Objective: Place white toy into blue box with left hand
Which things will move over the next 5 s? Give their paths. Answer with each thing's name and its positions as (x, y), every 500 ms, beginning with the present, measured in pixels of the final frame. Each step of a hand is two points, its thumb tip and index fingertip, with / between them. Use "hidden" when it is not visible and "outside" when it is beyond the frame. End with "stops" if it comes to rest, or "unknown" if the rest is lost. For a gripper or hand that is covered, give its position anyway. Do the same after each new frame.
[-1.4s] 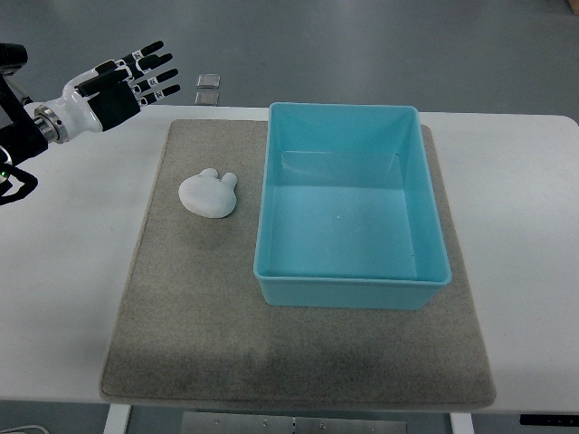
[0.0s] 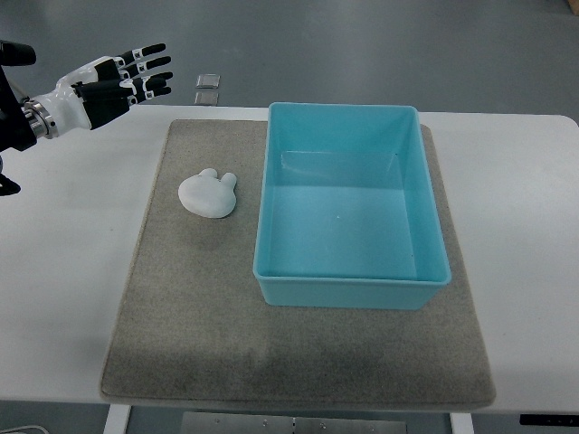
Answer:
white bunny-shaped plush toy: (208, 194) (208, 194) (208, 194) (208, 194) (208, 194) (208, 194) (205, 192) (202, 191) (194, 153) (186, 106) (222, 90)
black and white robot hand: (166, 82)/(165, 46) (169, 120)/(173, 64) (175, 161)/(189, 88) (183, 182)/(207, 113) (192, 202)/(225, 139) (200, 219)/(238, 162) (203, 213)/(230, 171) (207, 206)/(222, 180) (200, 168)/(214, 141) (193, 122)/(205, 92) (229, 108)/(244, 78)

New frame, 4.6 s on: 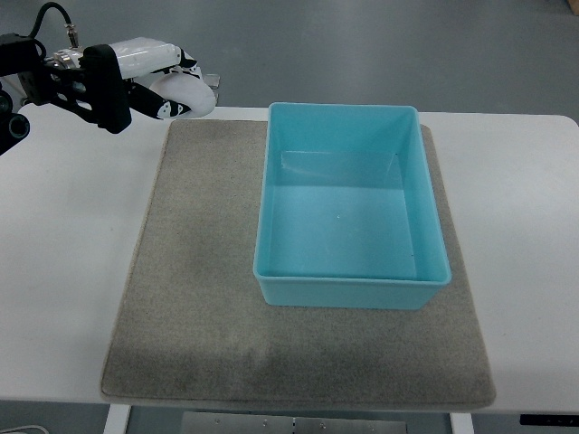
white bunny-shaped plush toy: (184, 93) (236, 89) (273, 106) (298, 138) (323, 169) (325, 184) (322, 195) (319, 202) stops
black and white robot hand: (191, 109)/(203, 79) (242, 107)/(259, 77) (276, 126)/(298, 97) (297, 159)/(326, 131) (319, 192)/(353, 166) (319, 176)/(348, 130) (312, 145)/(334, 73) (285, 104)/(292, 27) (231, 71)/(224, 26) (171, 78)/(185, 47) (142, 86)/(174, 55)

